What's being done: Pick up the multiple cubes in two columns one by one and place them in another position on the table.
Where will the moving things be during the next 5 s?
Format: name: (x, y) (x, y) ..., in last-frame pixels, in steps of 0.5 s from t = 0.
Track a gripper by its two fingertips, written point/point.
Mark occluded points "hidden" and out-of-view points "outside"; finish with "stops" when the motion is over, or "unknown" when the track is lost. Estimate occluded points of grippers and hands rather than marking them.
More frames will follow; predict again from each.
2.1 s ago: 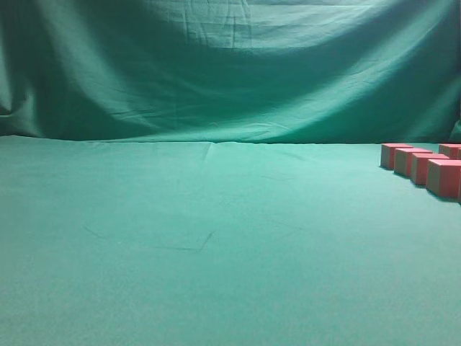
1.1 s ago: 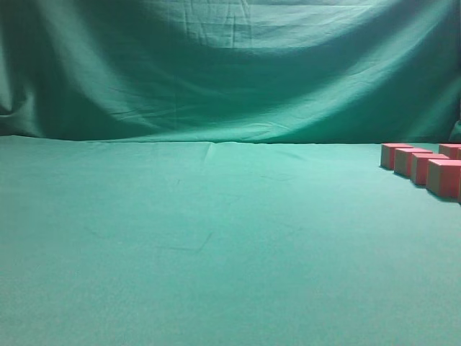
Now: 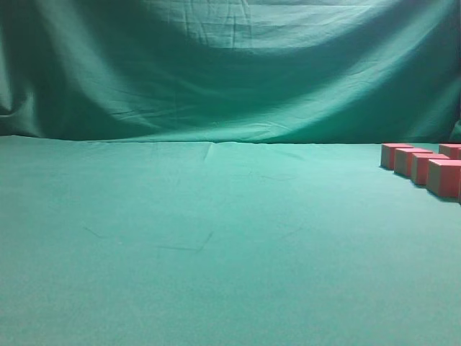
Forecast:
pink cube: (460, 187) (460, 187) (460, 187) (460, 187) (460, 187) (460, 187) (448, 100) (420, 56) (365, 95) (310, 134) (279, 162)
black gripper: outside outside outside outside outside (438, 197)/(460, 196) (425, 110)/(460, 105) (398, 66)/(440, 59) (346, 105)/(381, 100) (295, 145)/(323, 140) (265, 172)/(290, 167)

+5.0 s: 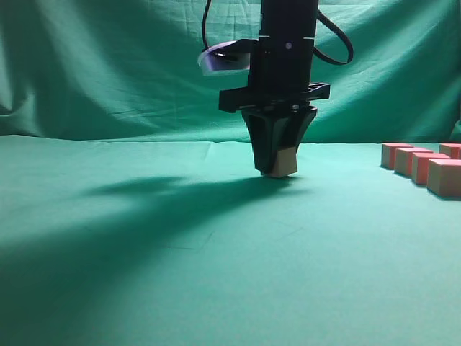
black gripper: (265, 172)/(290, 167) (264, 172)/(290, 168) (265, 172)/(290, 168) (264, 167)/(302, 158) (263, 163)/(314, 148) (264, 79)/(316, 67) outside outside outside outside outside

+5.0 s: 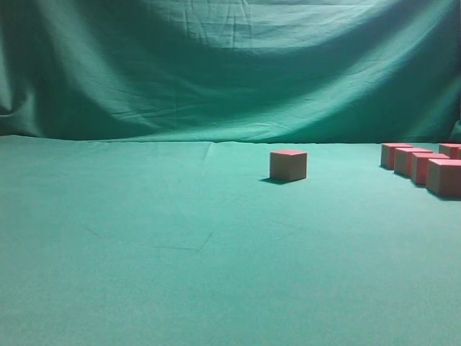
pink cube: hidden hidden hidden hidden (223, 102) (235, 146) (247, 157) (242, 157) (245, 160) (241, 161) (241, 161)
black gripper: outside outside outside outside (215, 110)/(236, 106) (232, 156)/(243, 149) (247, 165)/(251, 160) (242, 166)/(247, 159) (247, 169)/(251, 163) (243, 171)/(248, 164) (240, 177)/(252, 164)

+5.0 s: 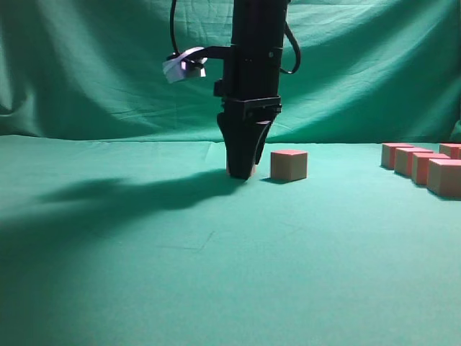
pink cube: (447, 178) (447, 178) (447, 178) (447, 178) (447, 178) (447, 178) (447, 178) (447, 176) (458, 137) hidden (222, 35)
black gripper: (240, 178)/(253, 164) (236, 133)/(265, 115) (238, 49)/(274, 40) outside outside (434, 101)/(460, 98) (424, 160)/(460, 159) (420, 183)/(460, 183) (444, 146)/(460, 146) outside (201, 43)/(238, 40)

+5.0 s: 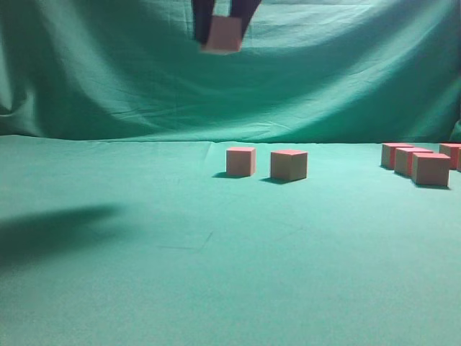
pink cube: (222, 35) (207, 84) (192, 134) (193, 150) (196, 159) stops
black gripper: (201, 43)/(238, 40) (188, 92)/(223, 90) (175, 142)/(208, 139) (177, 160)/(209, 156) (180, 169)/(211, 164) (178, 151)/(213, 146) (175, 124)/(215, 118) (173, 110)/(216, 103) outside outside outside

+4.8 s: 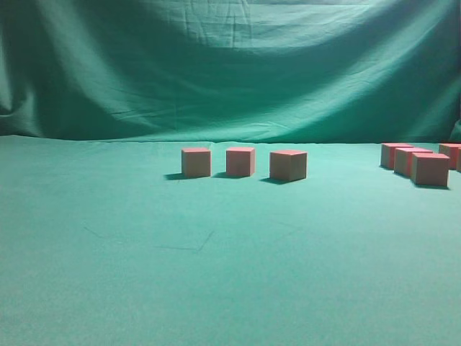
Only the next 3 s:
pink cube: hidden hidden hidden hidden hidden (300, 11) (195, 17)
black gripper: outside outside outside outside outside (280, 17)/(321, 22) (173, 22)/(219, 30)

